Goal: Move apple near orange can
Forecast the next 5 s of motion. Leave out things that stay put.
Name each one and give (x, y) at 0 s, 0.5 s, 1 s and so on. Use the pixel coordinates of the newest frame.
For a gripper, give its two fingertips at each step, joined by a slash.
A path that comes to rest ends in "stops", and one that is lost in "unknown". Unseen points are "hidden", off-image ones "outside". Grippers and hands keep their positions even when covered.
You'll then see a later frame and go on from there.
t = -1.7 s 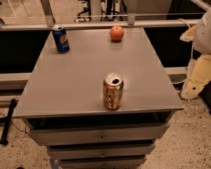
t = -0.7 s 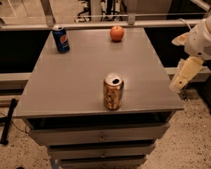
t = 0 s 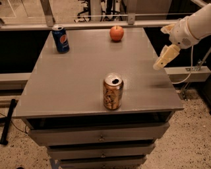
red apple: (117, 33) (117, 33) (117, 33) (117, 33) (117, 33) (117, 33) (117, 33) (117, 33) (117, 33) (118, 32) (122, 32)
robot gripper: (156, 68)/(162, 30) (153, 66)/(162, 29) (145, 57)/(159, 25) (135, 46)/(153, 20) (128, 40)/(148, 17) (121, 38)/(142, 17) (113, 40)/(135, 22) (111, 41)/(131, 23) (110, 41)/(130, 24) (113, 38)/(123, 27) (116, 38)/(123, 29)

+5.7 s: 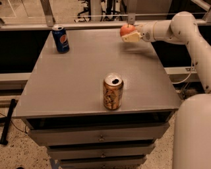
red apple: (128, 32) (132, 33) (130, 36) (133, 43) (136, 53) (140, 64) (141, 76) (137, 85) (132, 91) (129, 90) (126, 86)
orange can: (113, 91) (113, 91) (113, 91) (113, 91) (113, 91) (113, 91) (113, 91) (113, 91) (112, 92) (110, 92) (109, 92)
robot gripper: (123, 39)/(129, 28) (127, 41)/(133, 29) (126, 44)/(131, 32) (129, 52)/(133, 37) (134, 62)/(136, 46) (139, 75)/(138, 56) (141, 88)/(137, 66) (138, 97)/(133, 74) (133, 104)/(129, 80) (130, 103)/(126, 78) (127, 99)/(125, 75)

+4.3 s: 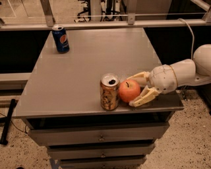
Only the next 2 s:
red apple: (130, 91) (127, 87) stops
robot gripper: (131, 104)/(127, 80) (128, 100)/(125, 76) (133, 105)/(126, 71) (142, 108)/(131, 63) (151, 97)/(141, 51)

